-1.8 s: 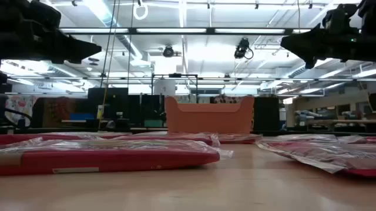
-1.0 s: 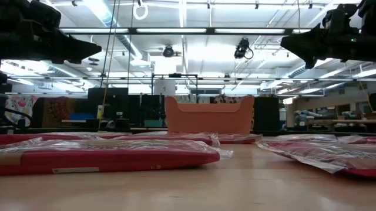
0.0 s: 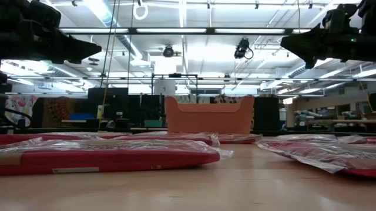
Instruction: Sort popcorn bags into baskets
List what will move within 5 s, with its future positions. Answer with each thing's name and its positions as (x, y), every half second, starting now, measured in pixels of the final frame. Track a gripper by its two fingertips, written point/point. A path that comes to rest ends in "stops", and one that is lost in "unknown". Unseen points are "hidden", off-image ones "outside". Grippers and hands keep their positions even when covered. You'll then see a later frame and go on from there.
red wrapped popcorn bag: (164, 135) (164, 135) (164, 135) (164, 135) (164, 135) (164, 135) (164, 135) (164, 135) (167, 132) (175, 124) (214, 64)
robot's left gripper: (102, 50)/(99, 48) (101, 46)/(98, 39) (112, 60)/(110, 54) (124, 92)/(124, 86) (142, 107)/(141, 108) (159, 115)/(155, 123) (170, 124)/(162, 137) (162, 129)/(151, 142) (149, 139)/(145, 143) (156, 116)/(155, 116) (195, 61)/(195, 61)

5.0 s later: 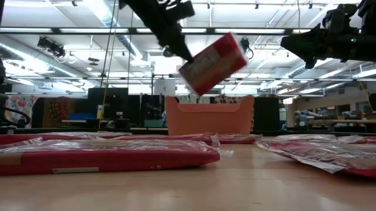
red wrapped popcorn bag: (83, 136) (83, 136) (83, 136) (83, 136) (82, 136) (76, 134) (97, 123) (140, 107) (182, 92) hidden hidden
robot's left gripper: (195, 61)/(195, 61) (194, 93)/(195, 94) (206, 83)/(207, 87) (130, 114)/(132, 114) (96, 130)/(104, 136) (84, 141)/(88, 145) (106, 127)/(107, 127) (165, 86)/(165, 87) (202, 72)/(201, 73) (199, 87)/(200, 91) (187, 95)/(183, 93)

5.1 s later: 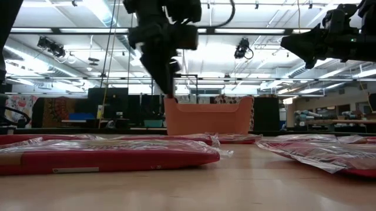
red wrapped popcorn bag: (34, 141) (34, 141) (34, 141) (34, 141) (33, 139) (32, 135) (38, 117) (143, 81) (192, 81) hidden hidden
robot's left gripper: (172, 98)/(168, 95) (109, 97)/(105, 94) (23, 97)/(16, 99) outside (3, 117)/outside (12, 136)/outside (15, 111)/(15, 112) (149, 64)/(149, 65) (199, 73)/(199, 74) (198, 89)/(198, 90) (219, 86)/(219, 87)

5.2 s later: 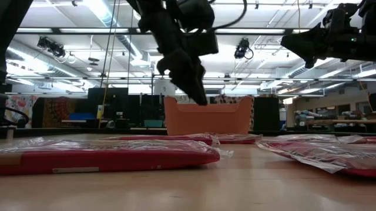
red wrapped popcorn bag: (163, 141) (163, 141) (163, 141) (163, 141) (156, 138) (168, 103) hidden hidden hidden hidden hidden
robot's left gripper: (207, 104)/(204, 104) (177, 119)/(170, 120) (168, 123)/(161, 131) (163, 138)/(155, 150) (153, 141)/(153, 142) (171, 88)/(171, 88) (205, 59)/(205, 59) (206, 91)/(207, 93) (212, 78)/(211, 72) (175, 91)/(166, 80) (135, 123)/(122, 111)

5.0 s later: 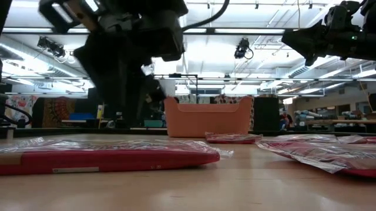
red wrapped popcorn bag: (103, 156) (118, 144) (138, 140) (138, 140) (140, 133) (144, 120) (185, 78) (197, 83) hidden hidden hidden
robot's left gripper: (135, 123)/(122, 111) (140, 146)/(134, 148) (159, 115)/(158, 117) (153, 127)/(155, 134) (145, 138)/(140, 149) (138, 136)/(137, 137) (193, 66)/(192, 67) (201, 79)/(201, 79) (206, 82)/(207, 85) (231, 109)/(231, 113) (238, 125)/(244, 126)

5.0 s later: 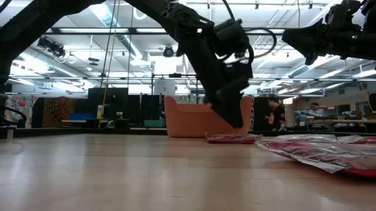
red wrapped popcorn bag: (233, 138) (233, 138) (226, 138) (220, 137) (219, 137) (217, 138) (214, 137) (216, 118) (213, 90) hidden hidden
robot's left gripper: (238, 125)/(244, 126) (219, 137)/(223, 140) (214, 143)/(211, 146) (212, 129)/(205, 132) (241, 111)/(244, 112) (236, 124)/(243, 133) (222, 137)/(224, 143) (218, 123)/(218, 123) (219, 76)/(219, 76) (209, 92)/(209, 93) (218, 91)/(218, 94)

